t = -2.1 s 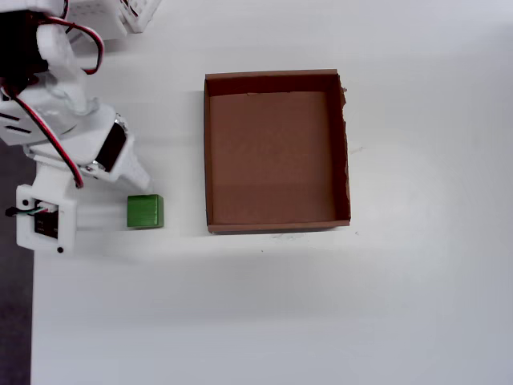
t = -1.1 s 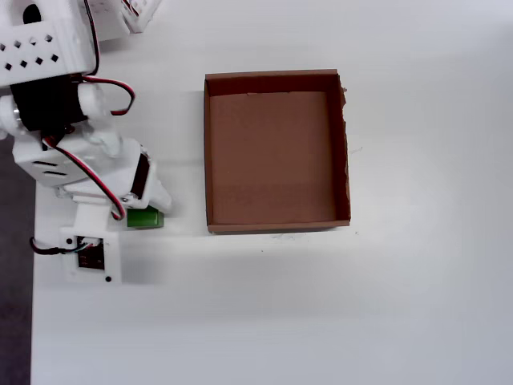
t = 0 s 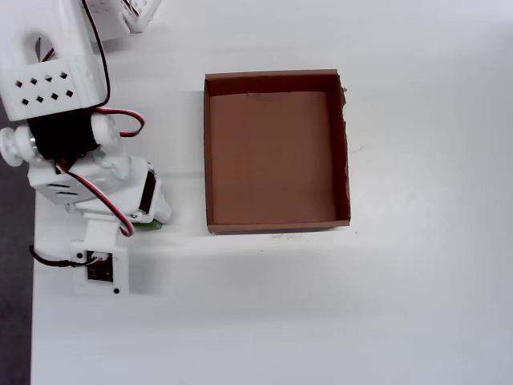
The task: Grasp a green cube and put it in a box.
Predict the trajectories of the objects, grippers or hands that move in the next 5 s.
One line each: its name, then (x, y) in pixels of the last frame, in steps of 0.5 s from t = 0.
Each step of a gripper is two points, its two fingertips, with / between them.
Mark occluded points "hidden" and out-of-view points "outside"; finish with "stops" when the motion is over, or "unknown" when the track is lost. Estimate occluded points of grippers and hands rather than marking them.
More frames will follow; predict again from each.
green cube: (144, 213) (143, 212) (183, 162) hidden hidden hidden hidden (273, 151) stops
white robot gripper: (167, 222)/(126, 209) (165, 222)/(124, 208) (207, 169)/(163, 159) (242, 153)/(200, 149) (273, 151)/(235, 152) (293, 148)/(256, 152) (247, 151)/(204, 147) (127, 164)/(79, 138) (128, 124)/(91, 104) (128, 126)/(92, 108) (127, 127)/(93, 111)

